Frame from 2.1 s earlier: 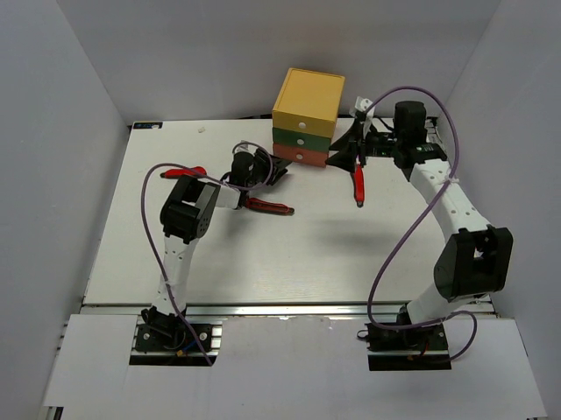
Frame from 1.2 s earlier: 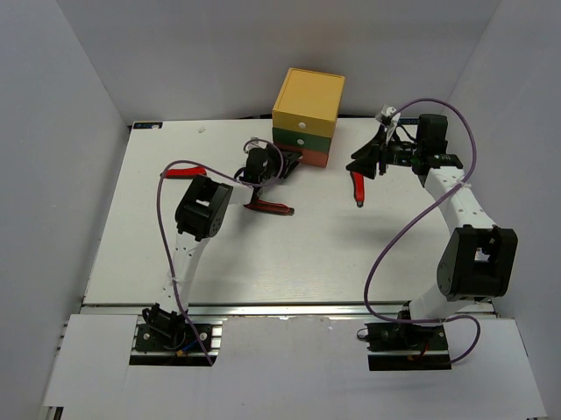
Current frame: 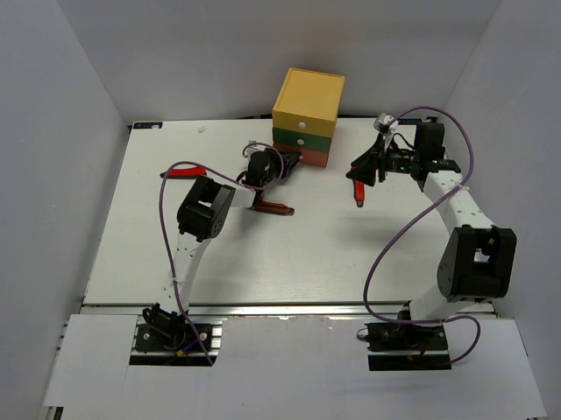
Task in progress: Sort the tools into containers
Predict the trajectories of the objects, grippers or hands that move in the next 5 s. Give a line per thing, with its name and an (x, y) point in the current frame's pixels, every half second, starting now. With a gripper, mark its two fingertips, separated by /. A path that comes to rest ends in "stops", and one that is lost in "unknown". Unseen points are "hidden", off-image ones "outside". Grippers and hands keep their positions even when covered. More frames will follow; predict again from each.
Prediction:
red drawer with white knob: (301, 154) (300, 157) (297, 166) stops
red utility knife: (358, 186) (358, 186) (358, 186) (358, 186) (358, 186) (361, 196) (313, 173) (292, 156) (296, 165) (296, 170) hidden
robot's left gripper: (298, 158)/(299, 155) (297, 161)/(298, 158) (291, 177)/(292, 174) (286, 186)/(291, 175) (259, 167)/(270, 158) (203, 191)/(217, 178) (198, 203)/(212, 190) (199, 205)/(213, 192) (203, 208)/(217, 195) (191, 199)/(202, 190) (177, 210)/(193, 195)
robot's right gripper: (346, 174)/(352, 164) (351, 173)/(357, 163) (356, 180)/(364, 172) (353, 190)/(374, 185) (349, 185)/(369, 181) (356, 193)/(365, 191) (314, 174)/(317, 165) (287, 158)/(290, 149) (290, 170)/(299, 148) (272, 197)/(272, 174) (263, 212)/(268, 191)

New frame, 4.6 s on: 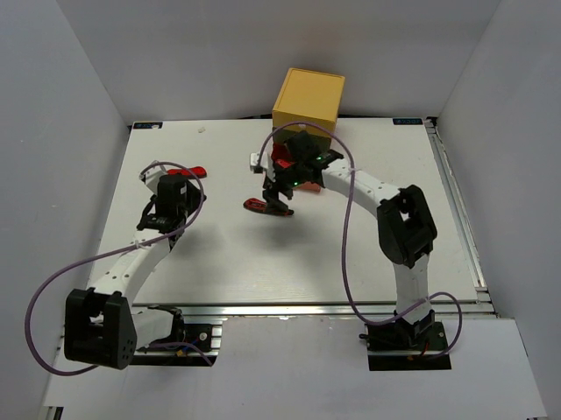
red and black utility knife: (268, 207) (268, 207) (270, 209) (284, 149) (297, 158) (300, 166) stops
red utility knife: (184, 173) (184, 173) (184, 173) (184, 173) (184, 173) (184, 173) (184, 173) (184, 173) (183, 180) (190, 188) (259, 171)
robot's left gripper: (185, 203)/(199, 191) (176, 211)/(192, 196) (176, 212)/(192, 197) (176, 211)/(192, 196) (176, 210)/(192, 195) (178, 208)/(193, 191) (175, 186)/(186, 166) (177, 184)/(184, 164) (177, 189)/(181, 179) (182, 198)/(186, 190) (259, 167)/(265, 162)
robot's right gripper: (264, 210)/(265, 187) (265, 214)/(271, 194) (269, 214)/(270, 206) (279, 159)/(284, 151) (294, 158)/(302, 149) (289, 171)/(300, 152) (300, 175)/(310, 154) (314, 186)/(324, 167) (316, 186)/(327, 167) (318, 183)/(329, 164) (325, 181)/(336, 162)

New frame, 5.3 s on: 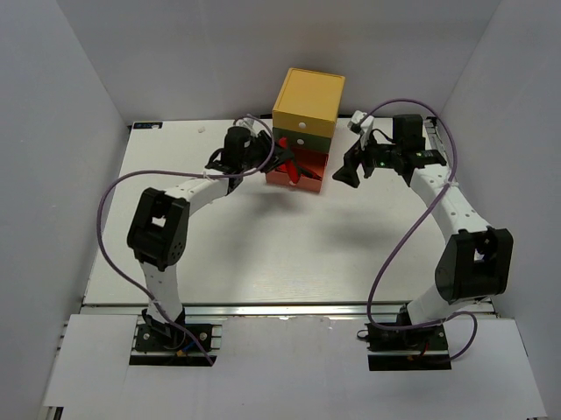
red drawer with white knob: (296, 169) (296, 169) (296, 169) (296, 169) (296, 169) (298, 164) (301, 155) stops
red utility knife: (288, 161) (294, 155) (300, 157) (301, 154) (301, 154) hidden hidden hidden hidden hidden hidden
robot's left gripper: (286, 159)/(292, 154) (291, 155)/(296, 149) (292, 155)/(301, 137) (260, 147)/(278, 132) (177, 196)/(192, 175) (175, 196)/(190, 175) (177, 197)/(191, 176) (175, 196)/(190, 175) (180, 170)/(196, 155) (183, 158)/(200, 146) (181, 156)/(198, 145)
robot's right gripper: (332, 176)/(344, 156) (335, 181)/(347, 162) (335, 187)/(347, 167) (322, 188)/(323, 180) (278, 204)/(278, 204) (293, 197)/(300, 178) (299, 178)/(311, 158) (297, 185)/(307, 164) (330, 142)/(349, 123) (369, 166)/(396, 158) (379, 173)/(409, 167)

